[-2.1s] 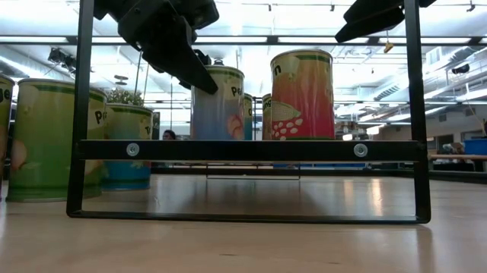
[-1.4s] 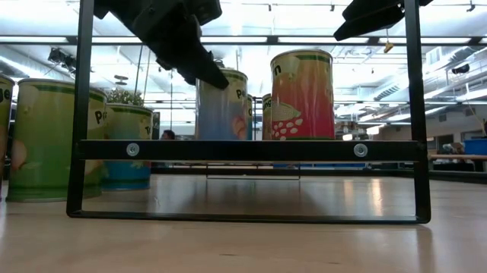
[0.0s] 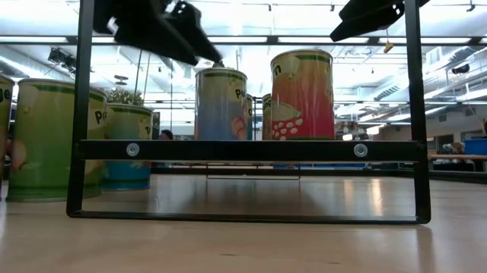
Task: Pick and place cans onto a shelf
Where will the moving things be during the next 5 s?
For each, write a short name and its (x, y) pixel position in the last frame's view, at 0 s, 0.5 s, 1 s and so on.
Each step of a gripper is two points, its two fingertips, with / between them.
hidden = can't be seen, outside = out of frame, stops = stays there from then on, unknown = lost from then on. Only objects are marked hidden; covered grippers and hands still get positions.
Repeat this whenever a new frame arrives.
purple peaches can: (221, 109) (229, 110) (258, 112) (268, 113) (273, 113) stops
robot's left gripper: (219, 62)/(199, 65) (213, 67)/(199, 85) (235, 76)/(233, 92) (237, 74)/(239, 92) (228, 68)/(231, 82) (164, 68)/(164, 48) outside outside outside outside outside
robot's right gripper: (340, 20)/(332, 38) (335, 17)/(328, 36) (334, 16)/(326, 35) (332, 17)/(325, 35) (334, 16)/(326, 35) (333, 18)/(325, 35) (336, 21)/(327, 36) (325, 27)/(316, 35) (318, 26)/(307, 34) (314, 26)/(304, 34) (314, 21)/(303, 32)

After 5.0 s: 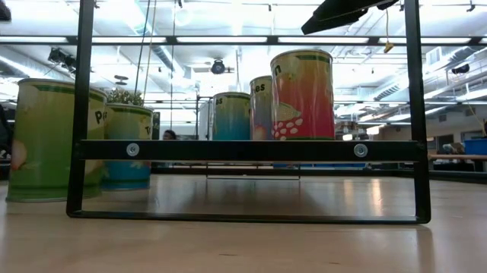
green oranges can: hidden (65, 1) (192, 19) (202, 83) (210, 102) (213, 107) (215, 105) (215, 104) (214, 103) (212, 106) (210, 110)
robot's left gripper: outside outside (192, 19)/outside (207, 81)/(206, 71) (218, 94)/(212, 92) (222, 93)/(214, 89) (228, 85)/(218, 82) (227, 84)/(216, 79) (228, 84)/(217, 80) (224, 87)/(213, 83) (224, 85)/(211, 81)
robot's right gripper: (314, 21)/(303, 32) (314, 16)/(303, 32) (313, 16)/(304, 32) outside/(310, 11) outside/(315, 3) outside/(316, 5) stops

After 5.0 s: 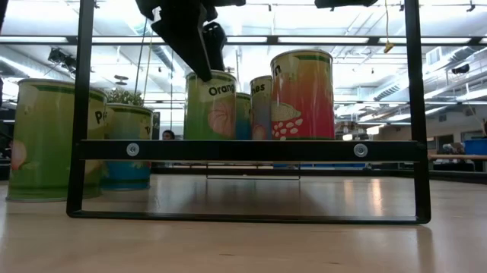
green oranges can: (210, 110) (210, 110) (210, 110) (218, 111) (222, 111) (222, 111) (222, 111) (223, 111) (226, 111) stops
robot's left gripper: (224, 85)/(211, 81) (216, 72)/(192, 64) (202, 78)/(182, 88) (207, 78)/(193, 93) (184, 91)/(161, 97) (185, 109)/(181, 123) (196, 113)/(201, 125) (197, 117)/(203, 125) (191, 129)/(182, 124) (199, 111)/(176, 95) (202, 111)/(192, 103)
robot's right gripper: outside/(316, 6) outside/(317, 6) outside/(316, 6) (335, 10)/(326, 27) (333, 105)/(330, 98) (300, 113)/(311, 104) (304, 116)/(315, 109) (299, 113)/(313, 107) (313, 105)/(316, 104) (321, 84)/(316, 88) (309, 83)/(308, 87)

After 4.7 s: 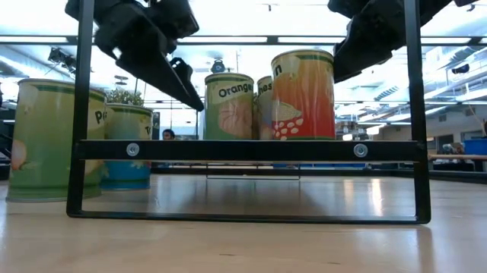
green pears can: (58, 140) (58, 140) (58, 140) (58, 140) (58, 140) (58, 140) (58, 140) (58, 140) (58, 140) (66, 141) (80, 141)
robot's left gripper: (203, 109)/(189, 99) (201, 110)/(192, 100) (200, 103)/(199, 90) (202, 114)/(210, 107) (201, 112)/(213, 107) (195, 118)/(193, 106) (194, 115)/(196, 105) (136, 93)/(122, 89) (37, 88)/outside (43, 118)/outside (74, 124)/(47, 128)
robot's right gripper: (317, 83)/(313, 88) (304, 80)/(304, 85) (306, 72)/(303, 77) (322, 101)/(317, 98) (304, 91)/(304, 92) (309, 88)/(304, 90) (303, 96)/(302, 94) (316, 81)/(312, 80) stops

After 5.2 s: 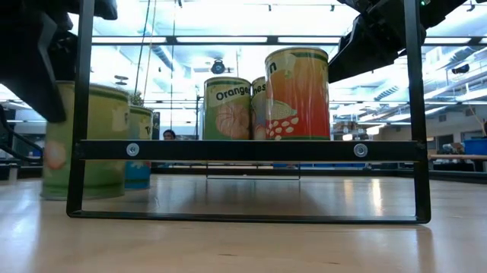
green pears can: (86, 141) (91, 140) (96, 140) (103, 139) (113, 138) (114, 141) (108, 140) (88, 114) (170, 52) (209, 96) (212, 96)
black metal shelf: (250, 129) (250, 129) (250, 129) (254, 129) (264, 129) (269, 129) stops
robot's left gripper: (81, 122)/(62, 123) (81, 121)/(57, 122) (97, 129)/(58, 140) (122, 123)/(82, 137) (130, 121)/(99, 131) (129, 124)/(92, 139) (148, 117)/(108, 129) (133, 97)/(90, 95) (187, 41)/(174, 28) (227, 86)/(219, 72) (229, 88)/(225, 72)

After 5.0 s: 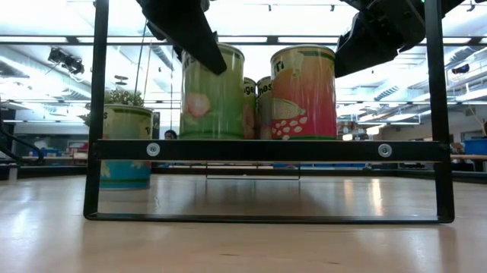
green pears can: (212, 96) (210, 94) (211, 96) (215, 98) (225, 101) stops
blue tomatoes can: (123, 147) (123, 147) (123, 147) (123, 147) (123, 147) (123, 147) (123, 147) (131, 113) (141, 70) (189, 9) (249, 3)
robot's left gripper: (229, 88)/(225, 72) (228, 90)/(220, 69) (244, 59)/(229, 43) (219, 67)/(199, 73) (193, 64)/(166, 65) (79, 102)/(54, 107) (101, 144)/(95, 142) (135, 139)/(129, 136) (148, 101)/(137, 93) outside outside
robot's right gripper: (315, 81)/(313, 81) (316, 81)/(313, 82) (318, 83)/(314, 84) (318, 84)/(315, 84) (319, 84)/(315, 85) (319, 80)/(314, 81) (319, 81)/(314, 81) (318, 79)/(313, 80) (331, 50)/(325, 57) outside/(305, 9) outside

